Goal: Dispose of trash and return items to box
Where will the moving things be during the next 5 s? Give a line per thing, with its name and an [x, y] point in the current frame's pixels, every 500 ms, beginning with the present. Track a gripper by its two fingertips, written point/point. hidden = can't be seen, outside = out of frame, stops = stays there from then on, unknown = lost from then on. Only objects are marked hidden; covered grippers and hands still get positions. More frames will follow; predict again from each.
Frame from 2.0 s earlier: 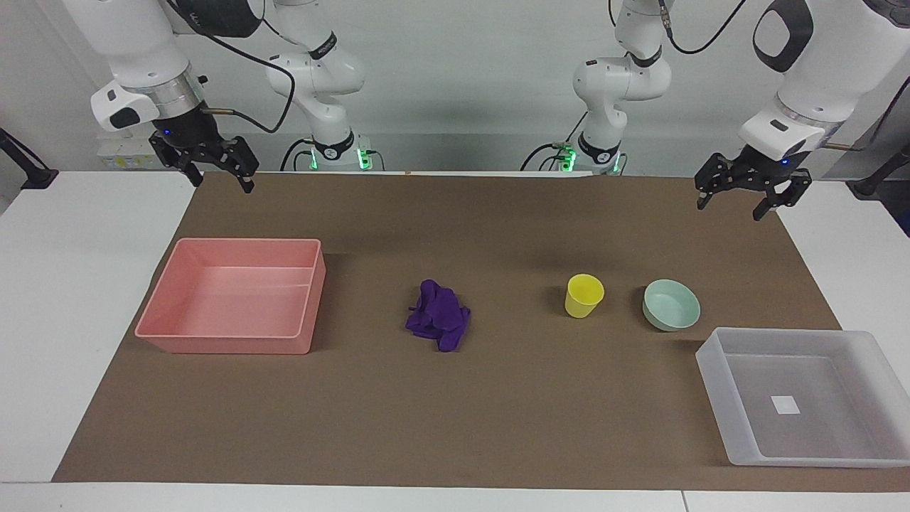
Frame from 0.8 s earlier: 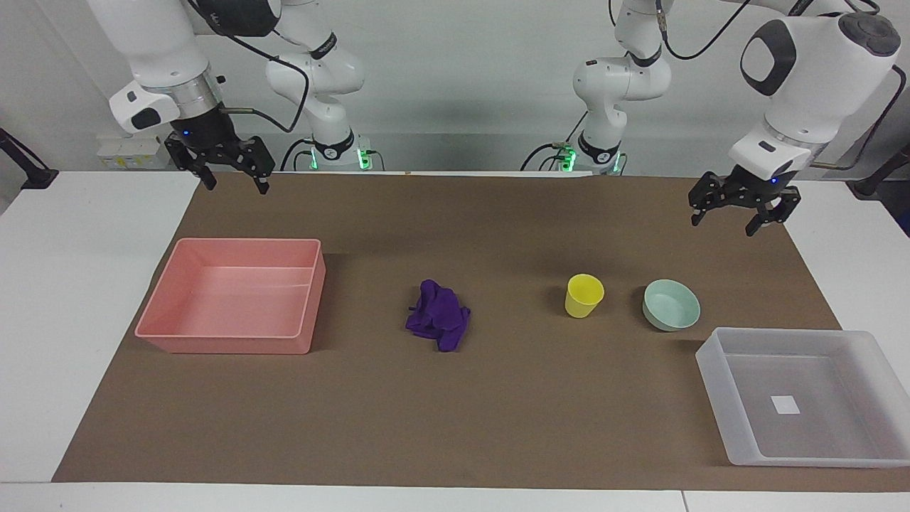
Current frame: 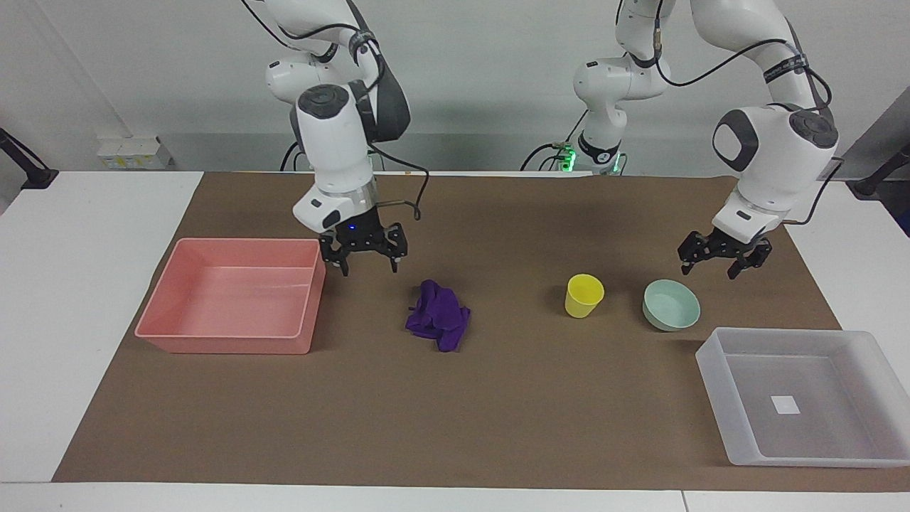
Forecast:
purple cloth: [439, 316] [439, 316] [439, 316] [441, 320] [442, 321] [397, 294] [369, 280] [277, 267] [237, 279] [240, 298] [244, 303]
pale green bowl: [671, 304] [671, 304] [671, 304] [673, 309] [718, 306] [786, 352] [816, 380] [788, 385] [774, 385] stops
robot's left gripper: [687, 270]/[730, 273] [678, 296]/[715, 297] [676, 308]/[703, 308] [696, 309]/[697, 309] [753, 306]/[754, 306] [818, 346]/[819, 346] [848, 385]/[849, 385] [812, 388]/[813, 388] [793, 372]/[807, 369] [768, 330]/[808, 325] [665, 290]/[707, 292]
robot's right gripper: [346, 270]/[391, 267] [394, 304]/[434, 299] [404, 315]/[443, 309] [417, 319]/[437, 315] [425, 314]/[428, 314] [395, 279]/[400, 278] [344, 248]/[348, 248] [248, 235]/[253, 235] [222, 270]/[226, 270] [237, 298]/[242, 298] [224, 299]/[257, 300]

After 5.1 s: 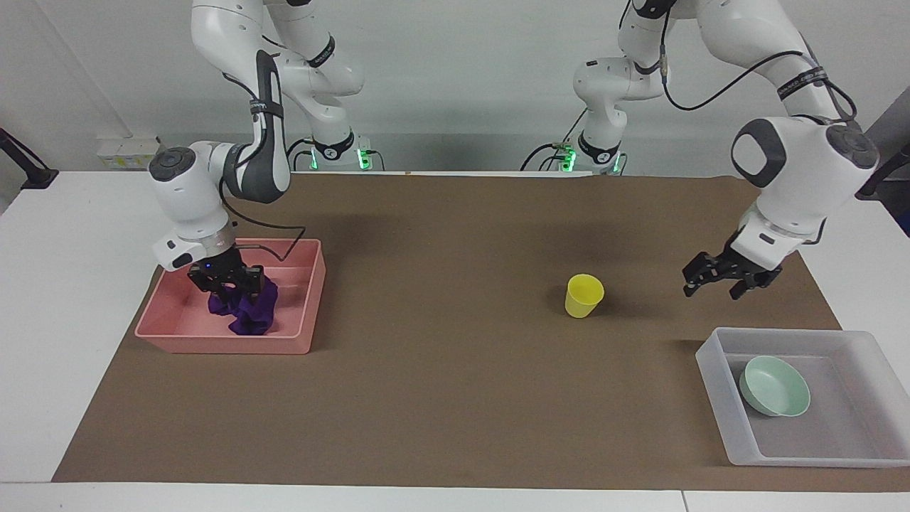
yellow cup: [583, 296] [583, 296] [583, 296] [617, 304] [690, 319] [749, 347] [778, 371] stops
robot's left gripper: [640, 292]/[681, 294] [592, 291]/[628, 293] [595, 298]/[603, 298] [640, 304]/[641, 304] [758, 322]/[759, 322] [804, 344]/[804, 344] [798, 363]/[798, 363] [783, 365]/[796, 361] [757, 325]/[802, 324] [693, 253]/[740, 258] [693, 208]/[744, 216]
robot's right gripper: [227, 295]/[268, 296] [233, 264]/[278, 267] [197, 195]/[246, 200] [183, 172]/[233, 178] [191, 175]/[242, 180] [196, 176]/[247, 180] stops

